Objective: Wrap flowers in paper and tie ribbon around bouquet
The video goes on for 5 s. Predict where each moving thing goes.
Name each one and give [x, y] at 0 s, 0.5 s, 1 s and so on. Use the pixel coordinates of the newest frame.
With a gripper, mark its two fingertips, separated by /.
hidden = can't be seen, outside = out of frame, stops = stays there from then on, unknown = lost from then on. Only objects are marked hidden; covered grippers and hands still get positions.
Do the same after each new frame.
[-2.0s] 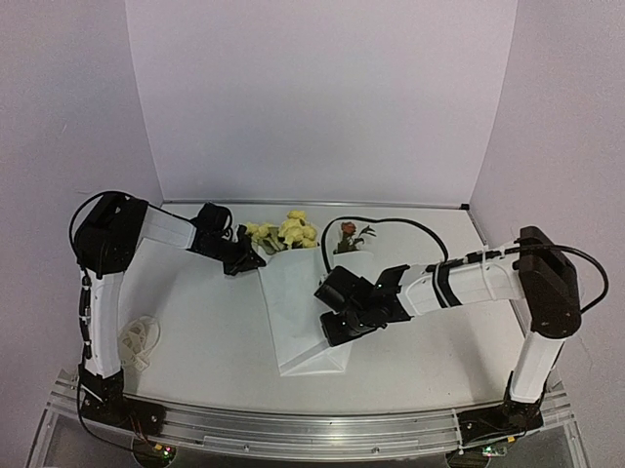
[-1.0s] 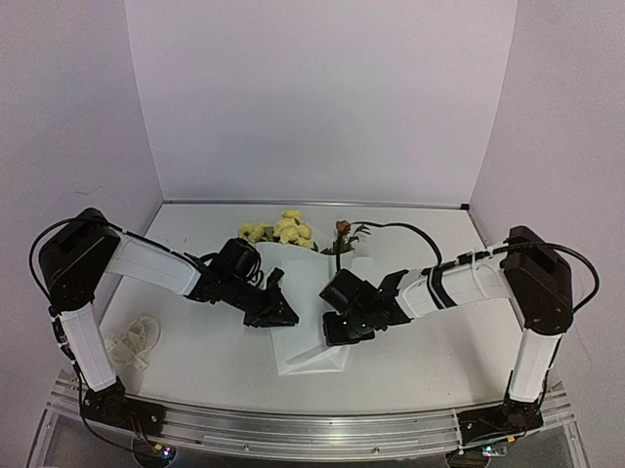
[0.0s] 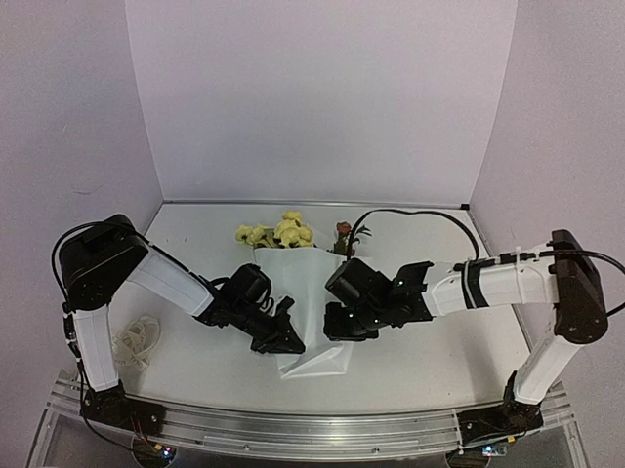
left gripper: [306, 349]/[303, 353] [305, 353]/[302, 357] [300, 366]/[297, 371] [298, 371]/[294, 376] [297, 373]/[294, 377] [297, 374]/[294, 378] [297, 375]/[294, 379] [294, 374]/[291, 378] [293, 378]/[289, 383] [291, 358]/[287, 364] [283, 341]/[279, 348]
right gripper: [325, 331]/[330, 340] [321, 349]/[325, 356] [322, 352]/[326, 359] [321, 352]/[326, 359] [318, 355]/[323, 363] [315, 359]/[320, 366] [323, 358]/[328, 365] [331, 357]/[336, 363] stops

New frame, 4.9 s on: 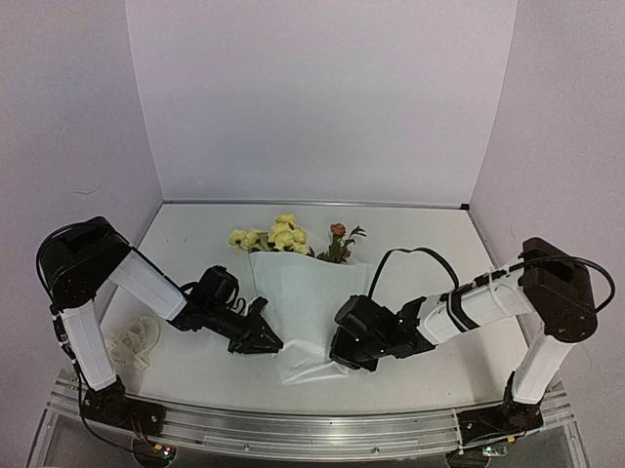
flower bouquet in white paper: [307, 295] [307, 295] [307, 295] [308, 295] [309, 295] [308, 294] [307, 294] [308, 288] [309, 277] [309, 260] [308, 261]
left gripper: [283, 345]/[279, 352] [280, 323]/[276, 331] [271, 296]/[268, 304] [263, 270]/[260, 278] [254, 245]/[252, 252] [254, 270]/[246, 278] [254, 298]/[242, 308] [269, 290]/[258, 299] [275, 269]/[267, 278] [262, 245]/[253, 254] [224, 247]/[210, 259]
right gripper: [329, 355]/[334, 361] [329, 355]/[334, 361] [329, 355]/[334, 361] [329, 355]/[334, 361] [328, 355]/[333, 361] [335, 347]/[349, 352] [343, 338]/[367, 342] [342, 333]/[355, 338] [340, 320]/[345, 326] [341, 296]/[346, 302] [332, 283]/[356, 296]

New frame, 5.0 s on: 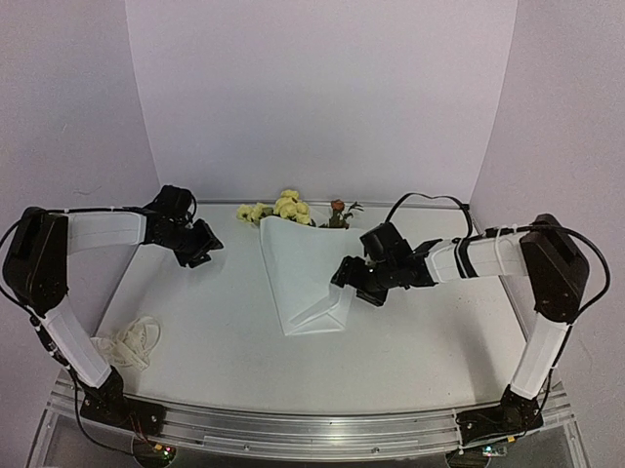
cream printed ribbon: [129, 344] [129, 344] [129, 344] [150, 335] [215, 330] [280, 346] stops
left gripper: [224, 247]/[210, 259] [158, 307]/[143, 320] [165, 313]/[152, 326] [212, 297]/[204, 307] [296, 284]/[292, 289] [306, 305]/[298, 312] [203, 308]/[195, 316] [209, 313]/[195, 323] [221, 319]/[203, 335] [215, 317]/[196, 326] [202, 325]/[184, 335]
right gripper: [332, 283]/[356, 296] [341, 280]/[369, 295] [347, 286]/[374, 300] [357, 284]/[383, 299] [380, 282]/[402, 300] [382, 306]/[395, 324] [314, 334]/[322, 352] [330, 350]/[335, 365] [365, 345]/[379, 353] [371, 352]/[380, 356] [371, 352]/[378, 357]

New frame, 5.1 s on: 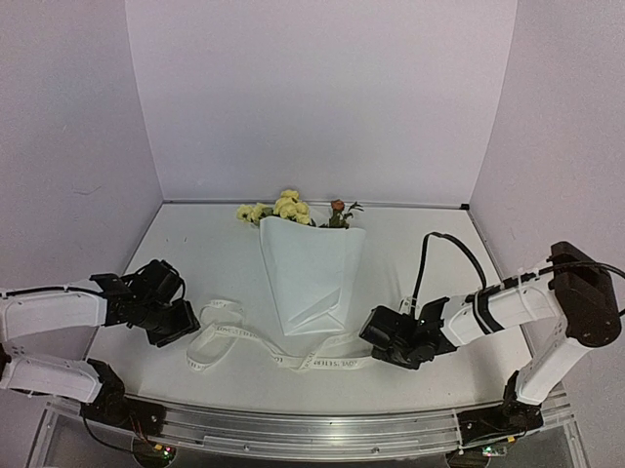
cream printed ribbon: [282, 346] [282, 346] [293, 340] [318, 281] [316, 308] [323, 332] stops
left gripper: [200, 327]/[183, 336] [201, 358]/[189, 365] [152, 271]/[146, 278] [114, 201]/[109, 207] [120, 263]/[114, 269] [117, 286]/[111, 292] [125, 278]/[107, 295] [205, 260]/[183, 278] [257, 263]/[236, 281] [285, 272]/[267, 287] [289, 272]/[272, 286]
right gripper: [371, 352]/[378, 357] [369, 351]/[376, 356] [406, 314]/[412, 320] [484, 253]/[489, 261] [482, 277]/[487, 285] [487, 292]/[508, 296] [469, 283]/[499, 292] [389, 287]/[422, 299] [347, 288]/[378, 304] [326, 286]/[354, 302] [329, 290]/[349, 302]

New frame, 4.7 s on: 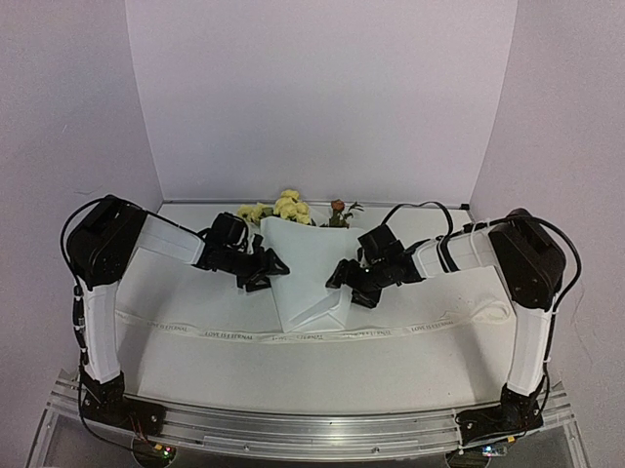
flower bouquet in white paper: [308, 261] [310, 266] [312, 271] [313, 276] [315, 287] [316, 298] [317, 309] stops
left gripper: [290, 272]/[273, 286] [288, 273]/[270, 287] [287, 273]/[268, 288] [285, 274]/[265, 290] [264, 281]/[245, 297] [242, 288]/[224, 305] [219, 295]/[202, 313] [182, 305]/[163, 328] [168, 319]/[150, 345] [164, 319]/[150, 336] [160, 309]/[145, 326]
right gripper: [326, 286]/[350, 300] [331, 292]/[349, 303] [337, 299]/[349, 306] [342, 305]/[349, 309] [341, 321]/[349, 326] [341, 339]/[349, 345] [341, 354]/[350, 361] [343, 337]/[374, 351] [376, 325]/[408, 341] [417, 321]/[445, 343] [452, 310]/[474, 335]

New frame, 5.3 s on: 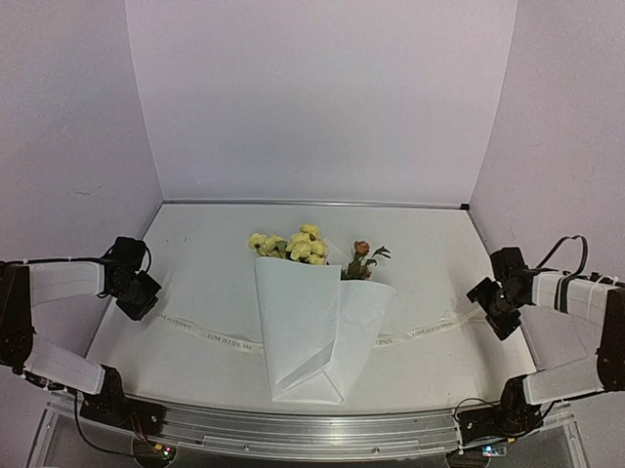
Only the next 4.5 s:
left gripper: [156, 301]/[140, 320] [152, 301]/[136, 319] [148, 301]/[132, 318] [138, 298]/[123, 315] [130, 296]/[119, 309] [130, 294]/[124, 299] [130, 284]/[124, 289] [130, 275]/[125, 279] [131, 272]/[125, 276] [132, 268]/[126, 272]
right gripper: [469, 297]/[487, 320] [476, 292]/[492, 312] [483, 286]/[496, 305] [482, 283]/[495, 303] [475, 281]/[489, 302] [473, 280]/[489, 303] [478, 283]/[498, 311] [484, 298]/[506, 326] [491, 323]/[506, 341] [497, 322]/[504, 326]

